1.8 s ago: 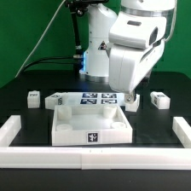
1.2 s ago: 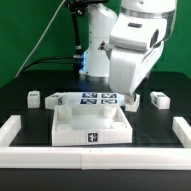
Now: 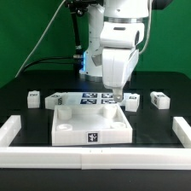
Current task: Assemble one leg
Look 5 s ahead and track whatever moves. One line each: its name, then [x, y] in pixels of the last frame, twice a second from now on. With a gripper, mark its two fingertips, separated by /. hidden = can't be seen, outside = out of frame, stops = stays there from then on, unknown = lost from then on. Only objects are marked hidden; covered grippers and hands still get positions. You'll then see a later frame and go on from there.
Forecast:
white square tabletop: [91, 124] [91, 124] [91, 124] [91, 124] [91, 124] [91, 125] [103, 126] [122, 128] [136, 132] [139, 134] [144, 136]
gripper: [119, 99]/[125, 89] [113, 103]/[112, 94] [95, 109]/[93, 99] [93, 119]/[92, 107] [93, 115]/[93, 110] [93, 113]/[93, 112] [102, 113]/[102, 112] [129, 115]/[129, 114] [136, 119]/[135, 118] [137, 120]/[137, 119] [142, 122]/[142, 121]

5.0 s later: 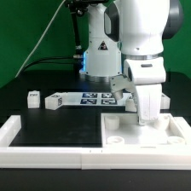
gripper: [142, 122]/[142, 121] [143, 126]/[140, 118] [144, 128]/[139, 116] [149, 107]/[149, 97] [147, 105]/[152, 96] [149, 102]/[169, 96] [154, 100]/[178, 97] [153, 98]/[176, 94] [153, 98]/[174, 96] [151, 101]/[172, 98] [157, 100]/[166, 99]

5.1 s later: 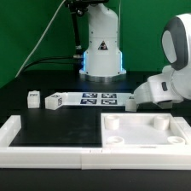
white table leg with tags: [162, 100] [162, 96] [164, 84] [166, 86] [168, 88] [171, 89] [174, 90] [173, 92] [170, 93] [174, 93] [180, 105]
gripper: [157, 100]/[166, 99] [158, 97]/[167, 96] [159, 85]/[169, 84] [161, 90]/[171, 88] [161, 82]/[171, 81] [160, 84]/[170, 82] [167, 92]/[178, 89] [167, 92]/[177, 90] [162, 94]/[175, 92] [166, 93]/[179, 91] [172, 104]/[186, 102]

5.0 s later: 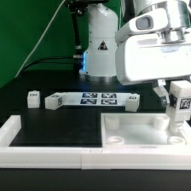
white table leg with tags: [180, 105] [180, 113] [180, 118] [179, 123] [179, 124] stops
gripper: [172, 104]/[186, 102] [173, 112]/[186, 110] [173, 117]/[186, 115] [171, 122]/[184, 120] [171, 123]/[184, 121] [163, 125]/outside [164, 115]/outside [167, 117]/outside [160, 110]/outside [160, 112]/outside [161, 112]/outside

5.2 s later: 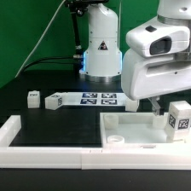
gripper: [162, 113]/outside [167, 113]/[189, 108] [171, 112]/[186, 109] [170, 110]/[187, 111] [173, 108]/[187, 114] [175, 107]/[189, 115] [169, 107]/outside [167, 114]/outside [168, 118]/outside [175, 116]/[189, 112] [170, 113]/[188, 114]

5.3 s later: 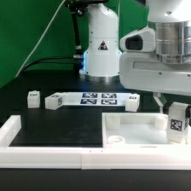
gripper: [170, 113]/[186, 116] [173, 112]/[186, 117] [166, 111]/outside [167, 116]/outside [167, 121]/outside [173, 119]/outside [173, 119]/[188, 116] [169, 117]/[186, 119] [172, 115]/[184, 121] [171, 113]/[187, 124] [166, 114]/outside

